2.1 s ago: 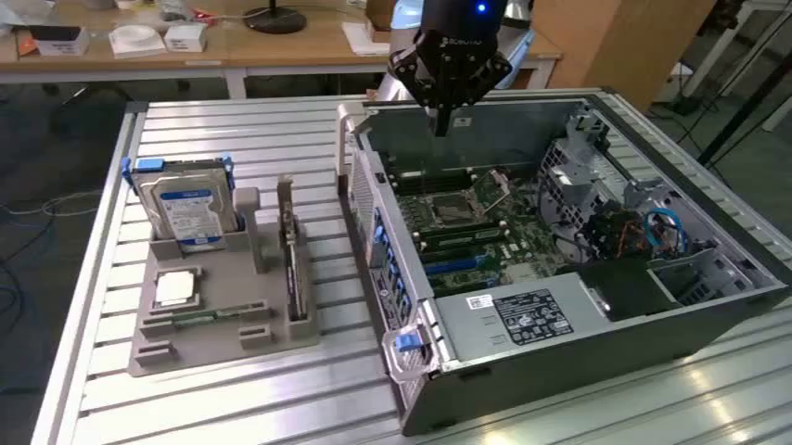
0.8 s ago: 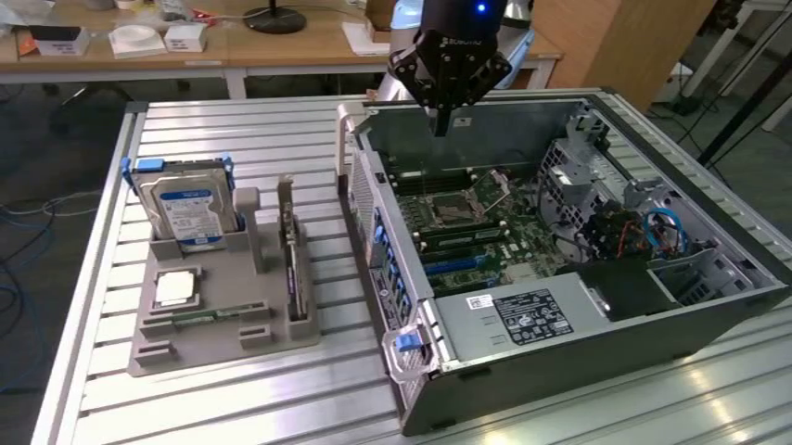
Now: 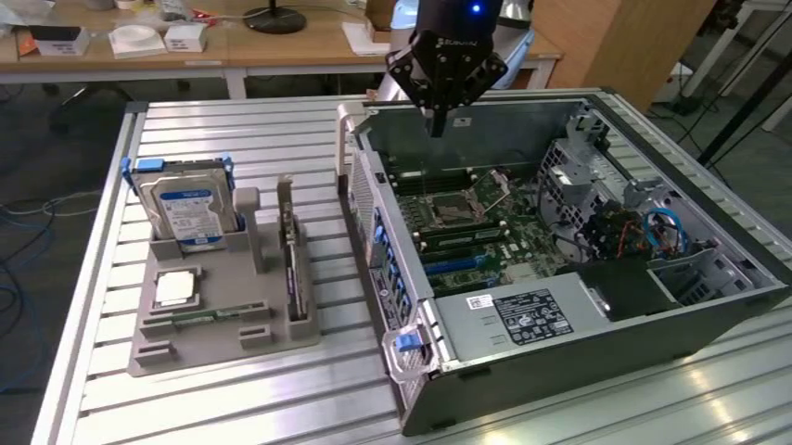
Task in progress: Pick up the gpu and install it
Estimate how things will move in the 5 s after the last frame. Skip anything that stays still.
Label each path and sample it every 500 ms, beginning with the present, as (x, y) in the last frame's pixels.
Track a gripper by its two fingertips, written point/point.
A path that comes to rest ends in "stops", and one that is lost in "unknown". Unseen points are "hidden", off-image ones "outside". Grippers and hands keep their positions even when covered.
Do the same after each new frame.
gripper: (433, 133)/(432, 133) (429, 134)/(428, 134) (425, 135)/(425, 135) (421, 135)/(421, 136) (418, 136)/(417, 136) (414, 137)/(414, 137) (411, 138)/(411, 138) (408, 139)/(408, 139) (405, 140)/(404, 140) (401, 141)/(401, 141) (397, 142)/(397, 142)

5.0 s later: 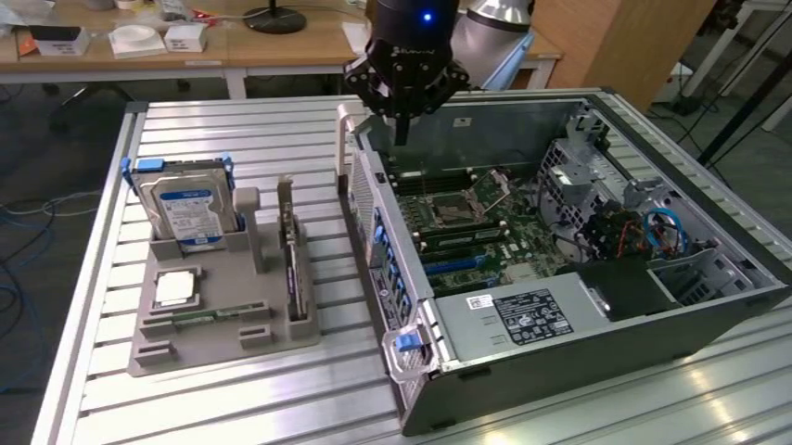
gripper: (397, 142)/(397, 142) (394, 142)/(393, 142) (390, 143)/(390, 143) (387, 144)/(386, 144) (383, 145)/(382, 145) (379, 146)/(378, 146) (374, 147)/(374, 147) (370, 148)/(370, 148) (366, 149)/(365, 149) (361, 150)/(361, 150) (356, 152)/(356, 152)

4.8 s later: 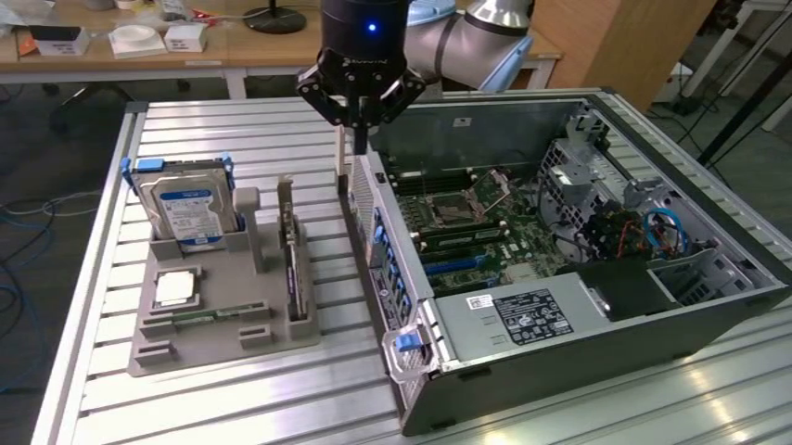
gripper: (358, 151)/(358, 151) (348, 153)/(347, 153) (329, 156)/(329, 156) (310, 159)/(309, 159) (291, 163)/(290, 163) (274, 165)/(273, 165) (271, 166)/(271, 166) (270, 167)/(270, 167) (270, 168)/(270, 168) (270, 168)/(270, 168) (277, 168)/(264, 169)

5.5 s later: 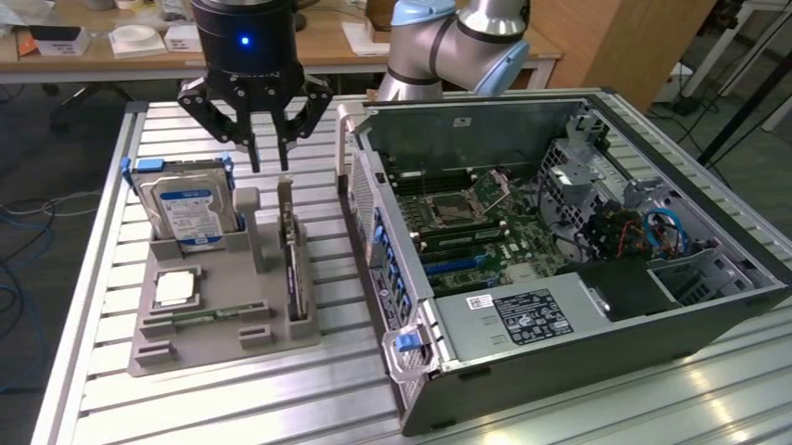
gripper: (283, 167)/(257, 169) (283, 167)/(257, 169) (286, 167)/(254, 169) (286, 167)/(254, 169) (286, 172)/(253, 174) (287, 185)/(255, 187) (292, 192)/(260, 194) (298, 197)/(267, 200) (299, 205)/(268, 208) (300, 211)/(269, 214) (300, 217)/(270, 220)

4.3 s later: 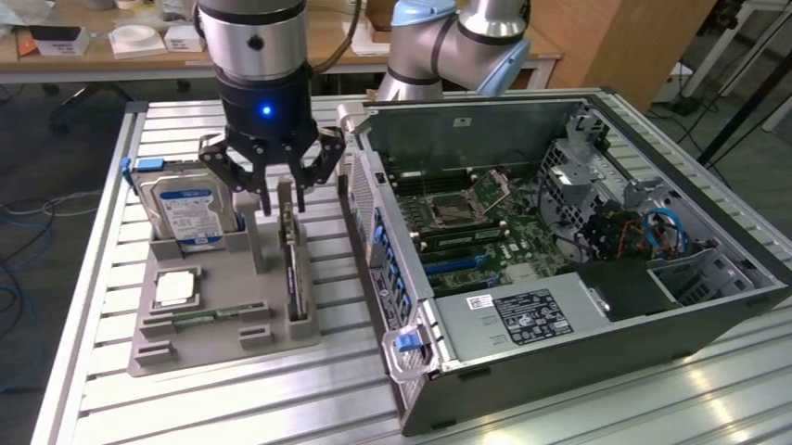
gripper: (299, 209)/(269, 212) (300, 214)/(270, 217) (300, 220)/(271, 223) (301, 225)/(272, 229) (301, 232)/(272, 235) (302, 237)/(273, 240) (302, 242)/(274, 245) (302, 247)/(274, 250) (302, 254)/(274, 257) (303, 263)/(275, 266) (304, 265)/(276, 268)

